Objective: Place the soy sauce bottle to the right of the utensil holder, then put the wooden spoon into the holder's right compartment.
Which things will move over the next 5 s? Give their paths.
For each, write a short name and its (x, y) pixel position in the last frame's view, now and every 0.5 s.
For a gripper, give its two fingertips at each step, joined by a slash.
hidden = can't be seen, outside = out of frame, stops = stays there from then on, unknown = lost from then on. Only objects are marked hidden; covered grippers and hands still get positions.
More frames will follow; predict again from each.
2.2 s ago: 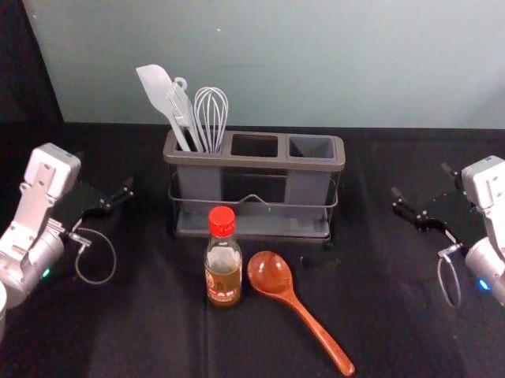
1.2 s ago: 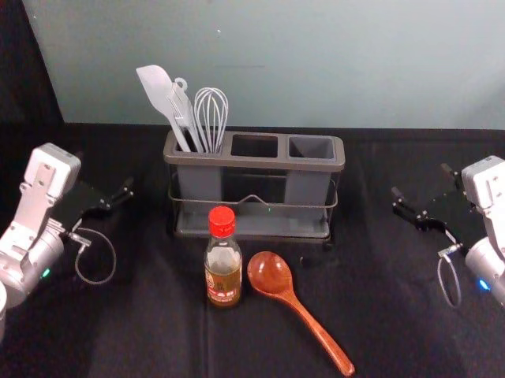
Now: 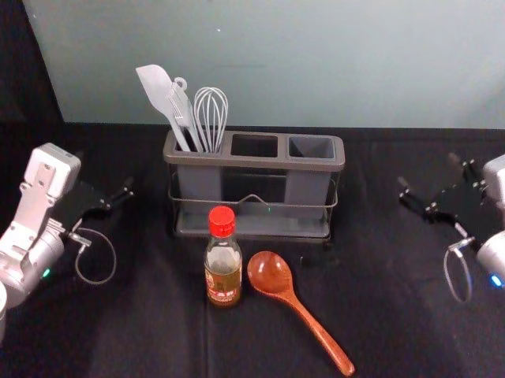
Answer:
robot's right gripper: (401, 182)/(449, 158) (425, 180)/(476, 155) (389, 235)/(427, 196) (321, 272)/(347, 225) (265, 273)/(290, 225) (232, 265)/(259, 218) (209, 256)/(236, 209) (197, 253)/(225, 205) (197, 253)/(224, 206) (203, 242)/(218, 215) (206, 238)/(216, 219)

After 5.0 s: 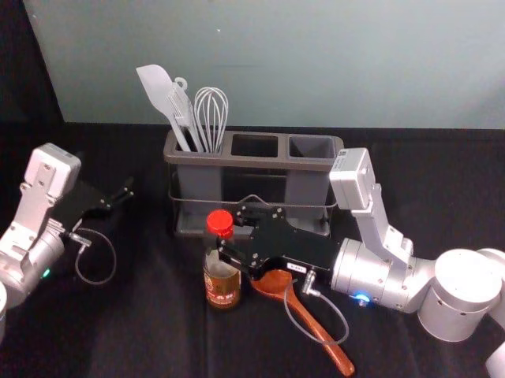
soy sauce bottle with red cap: (222, 261) (270, 253) (318, 245) (356, 231) (377, 208) (386, 192) (375, 187) stops
robot's right gripper: (206, 238)/(216, 219) (214, 227)/(225, 208) (282, 221)/(294, 202) (365, 203)/(378, 188) (391, 172)/(406, 159) (381, 158)/(396, 146) (373, 156)/(388, 146) (370, 155)/(384, 145) (367, 156)/(382, 146) (366, 156)/(382, 145) (358, 162)/(391, 140)

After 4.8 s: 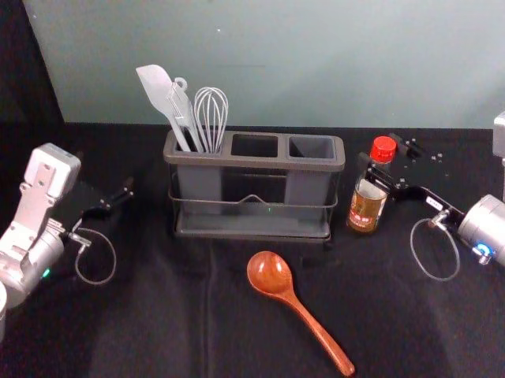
robot's right gripper: (361, 159)/(387, 142) (356, 164)/(394, 138) (361, 153)/(400, 125) (376, 147)/(421, 114) (378, 156)/(425, 118) (311, 207)/(353, 163) (264, 263)/(306, 231) (257, 281)/(297, 252) (249, 282)/(289, 255) (247, 284)/(286, 257) (244, 285)/(283, 258)

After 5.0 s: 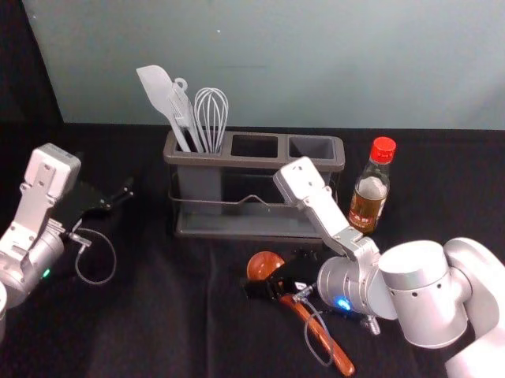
wooden spoon: (297, 306) (297, 306) (297, 306) (297, 306) (296, 306) (296, 306) (301, 268) (311, 205) (320, 142) (313, 89) (301, 71)
robot's right gripper: (244, 285)/(283, 258) (244, 287)/(282, 260) (243, 288)/(280, 259) (242, 288)/(279, 258) (244, 286)/(277, 260) (245, 285)/(276, 261) (245, 262)/(277, 236) (255, 199)/(292, 172) (270, 100)/(316, 70) (263, 41)/(311, 13) (252, 31)/(298, 4)

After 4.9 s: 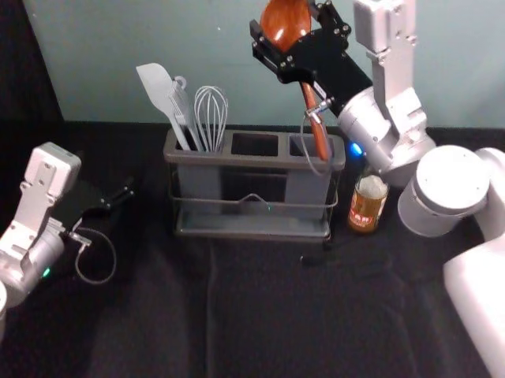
wooden spoon: (301, 72) (299, 67) (297, 77) (301, 89) (312, 109) (319, 126) (324, 140) (324, 152) (319, 158) (317, 160) (310, 157)
robot's right gripper: (254, 30)/(300, 3) (253, 25)/outside (253, 32)/(296, 7) (257, 54)/(299, 29) (272, 76)/(314, 48) (288, 99)/(328, 71) (300, 113)/(339, 88) (298, 121)/(337, 97) (293, 129)/(331, 105) (292, 132)/(330, 109) (289, 134)/(334, 107)

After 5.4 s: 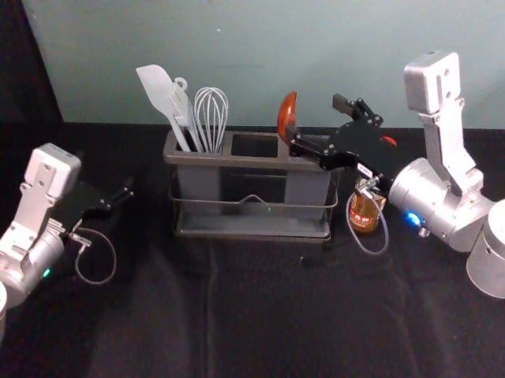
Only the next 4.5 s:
robot's right gripper: (288, 131)/(333, 102) (299, 122)/(349, 92) (323, 135)/(376, 103) (340, 168)/(392, 133) (339, 223)/(386, 181) (328, 259)/(371, 219) (337, 264)/(383, 235) (353, 250)/(402, 226) (357, 246)/(406, 223) (356, 247)/(405, 224)

